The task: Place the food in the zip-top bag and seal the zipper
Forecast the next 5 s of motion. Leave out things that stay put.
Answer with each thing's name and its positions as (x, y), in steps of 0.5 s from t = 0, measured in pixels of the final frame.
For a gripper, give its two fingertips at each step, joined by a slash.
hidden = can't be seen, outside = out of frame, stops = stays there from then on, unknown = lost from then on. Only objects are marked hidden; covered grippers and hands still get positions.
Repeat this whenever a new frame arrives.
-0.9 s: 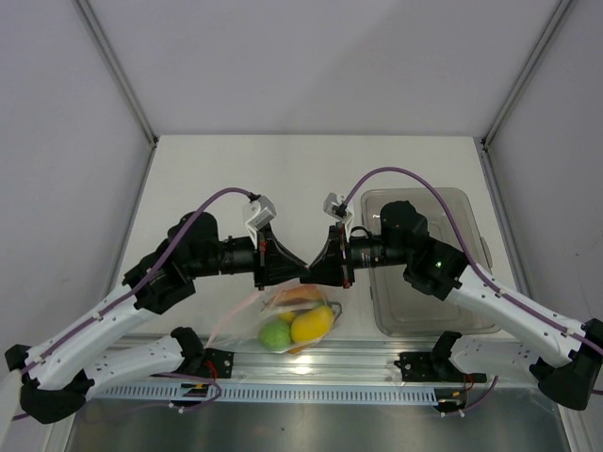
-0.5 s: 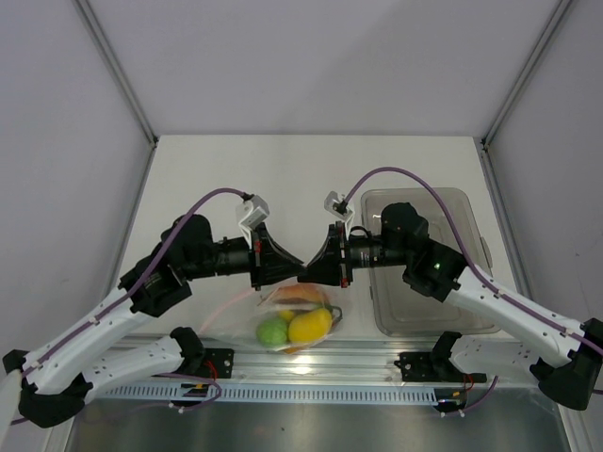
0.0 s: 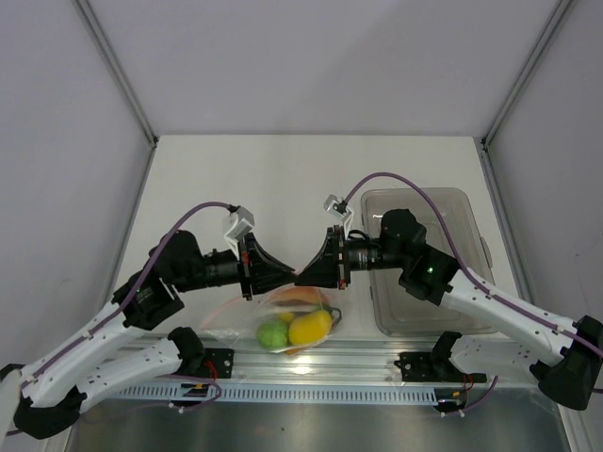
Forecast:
clear zip-top bag of toy food: (279, 318) (279, 318) (281, 319) (283, 319) (284, 319) (280, 318) (276, 316) (274, 314) (278, 308) (279, 302) (278, 296)
robot's left gripper: (298, 276)/(298, 276) (294, 279)/(294, 279) (289, 284)/(289, 284) (293, 287)/(293, 287) (293, 288)/(293, 288) (292, 289)/(292, 289) (286, 285)/(286, 285) (274, 284)/(274, 284) (259, 290)/(259, 290) (237, 289)/(237, 289) (215, 290)/(215, 290)
robot's right gripper: (295, 279)/(295, 279) (295, 276)/(295, 276) (299, 281)/(300, 279) (298, 279)/(298, 269) (297, 291)/(297, 285) (292, 291)/(292, 291) (292, 277)/(292, 277) (294, 265)/(294, 265) (303, 255)/(303, 255) (315, 245)/(315, 245) (316, 244)/(316, 244)

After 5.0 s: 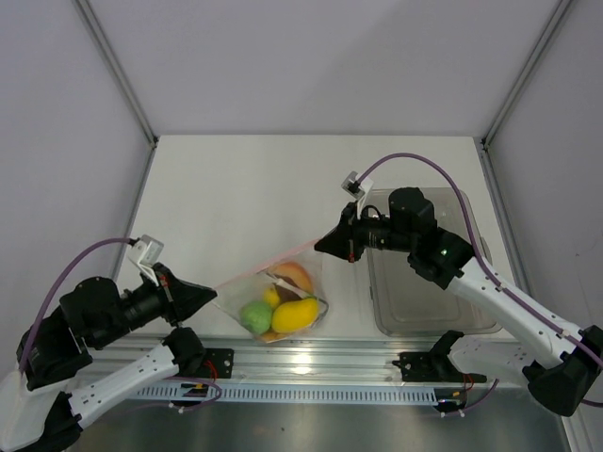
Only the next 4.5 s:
clear zip-top bag of toy food: (278, 296) (264, 299) (262, 299) (254, 283) (256, 264) (266, 247) (272, 236) (275, 231) stops
robot's left gripper: (214, 290)/(214, 290) (200, 293)/(200, 293) (183, 282)/(207, 291) (149, 280)/(172, 280) (155, 284)/(177, 285) (167, 285)/(189, 288) (185, 285)/(207, 289) (192, 283)/(214, 287) (218, 275)/(243, 280) (242, 227)/(268, 228)
robot's right gripper: (316, 244)/(316, 244) (309, 254)/(309, 254) (301, 255)/(301, 255) (291, 239)/(291, 239) (283, 207)/(283, 207) (293, 192)/(293, 192) (303, 179)/(303, 179) (308, 192)/(308, 192) (303, 184)/(330, 186) (329, 191)/(362, 187)

